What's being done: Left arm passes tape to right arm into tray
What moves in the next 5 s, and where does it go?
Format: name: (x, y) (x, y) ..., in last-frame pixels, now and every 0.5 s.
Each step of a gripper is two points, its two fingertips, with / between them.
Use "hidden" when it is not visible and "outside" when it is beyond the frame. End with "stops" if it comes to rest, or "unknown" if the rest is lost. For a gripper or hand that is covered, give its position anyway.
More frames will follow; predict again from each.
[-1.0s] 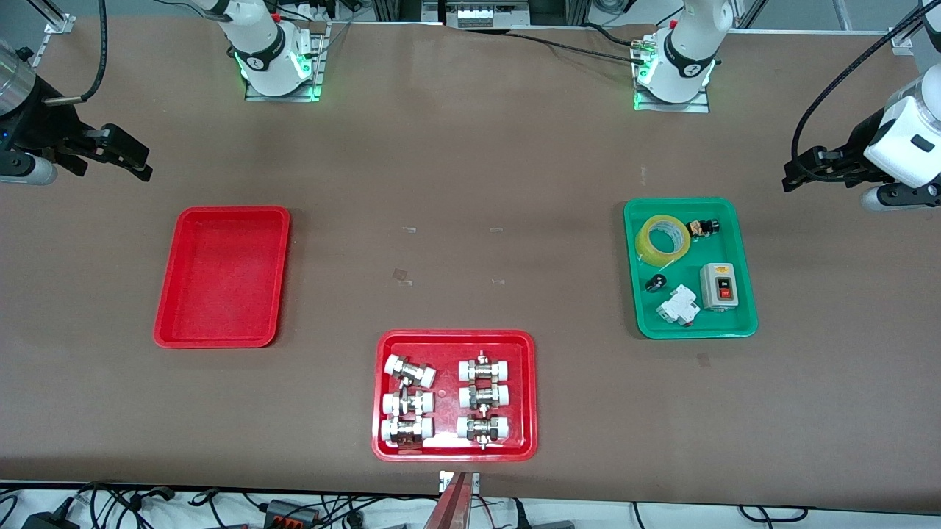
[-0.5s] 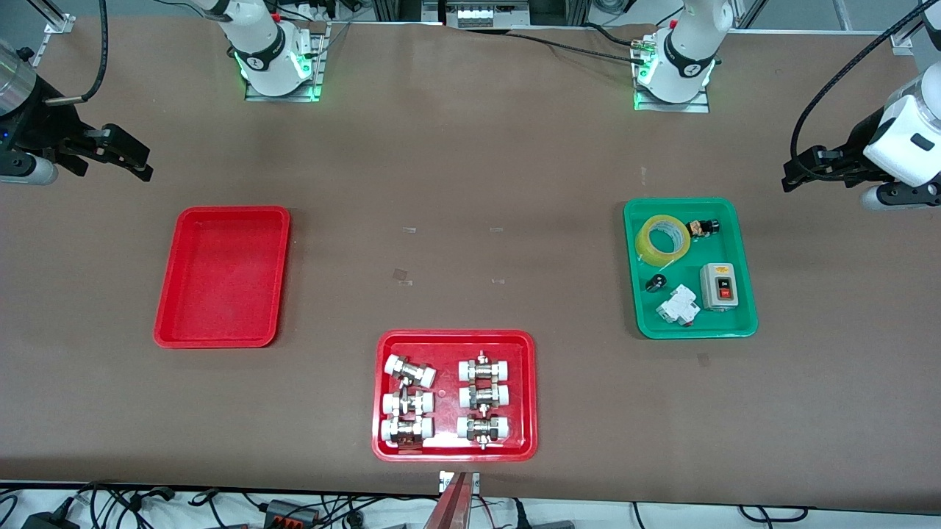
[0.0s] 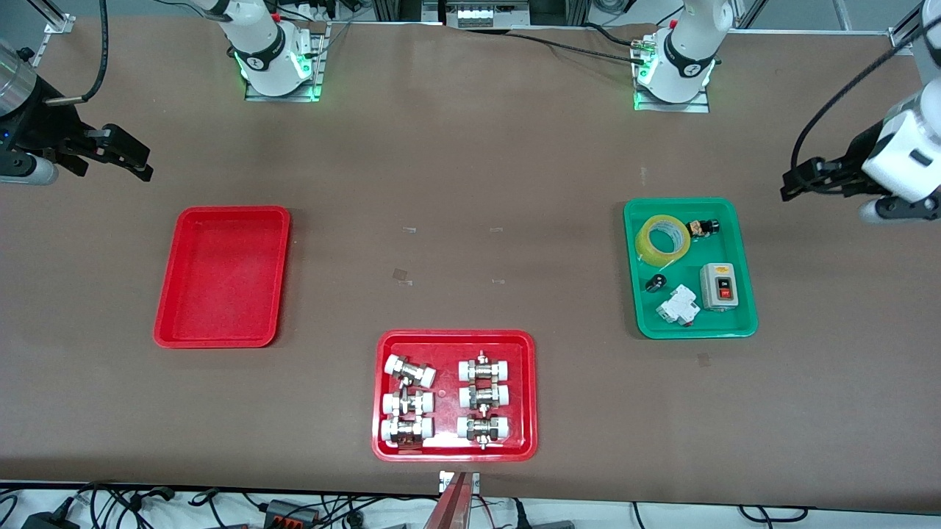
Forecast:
yellow tape roll: (662, 240) (662, 240) (662, 240) (662, 240) (662, 240) (669, 232) (665, 216) (601, 208) (458, 245) (413, 244) (390, 242)
robot's left gripper: (783, 196)/(840, 193) (723, 237)/(768, 235) (668, 237)/(708, 237) (667, 235)/(704, 232) (665, 232)/(690, 229) (673, 228)/(682, 227) (709, 210)/(721, 210) (617, 204)/(629, 206) (470, 242)/(480, 241) (425, 233)/(434, 231) (402, 230)/(411, 226)
robot's right gripper: (87, 171)/(147, 176) (87, 171)/(147, 176) (88, 171)/(147, 176) (88, 171)/(147, 176) (88, 171)/(147, 176) (88, 171)/(147, 176) (88, 171)/(148, 176) (88, 171)/(147, 176) (129, 179)/(183, 179) (228, 208)/(260, 194) (292, 247)/(312, 224)

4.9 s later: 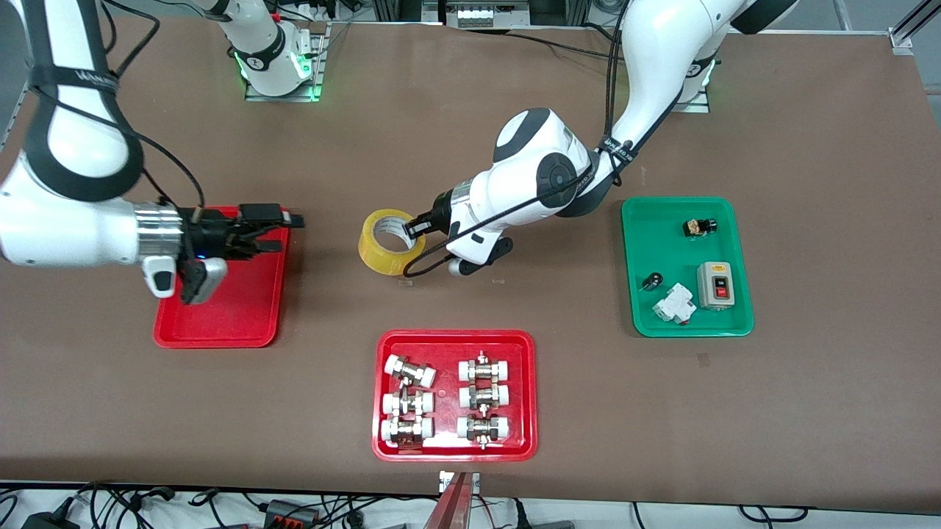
yellow tape roll: (391, 241) (384, 247) (379, 251) (380, 253) (381, 256) (354, 263) (293, 266) (254, 256) (224, 262) stops
robot's left gripper: (403, 230)/(412, 226) (393, 239)/(401, 235) (390, 240)/(399, 235) (391, 241)/(399, 237) (387, 248)/(404, 239) (505, 278)/(541, 254) (653, 259)/(693, 230) (729, 248)/(786, 235) (738, 231)/(795, 220) (740, 213)/(799, 203) (733, 205)/(789, 195)
robot's right gripper: (282, 244)/(302, 221) (334, 255)/(355, 230) (343, 262)/(363, 237) (356, 258)/(368, 244) (356, 261)/(368, 246) (343, 266)/(355, 252) (253, 265)/(264, 256) (223, 258)/(232, 250) (197, 267)/(220, 248) (174, 273)/(205, 250) (168, 269)/(207, 253)

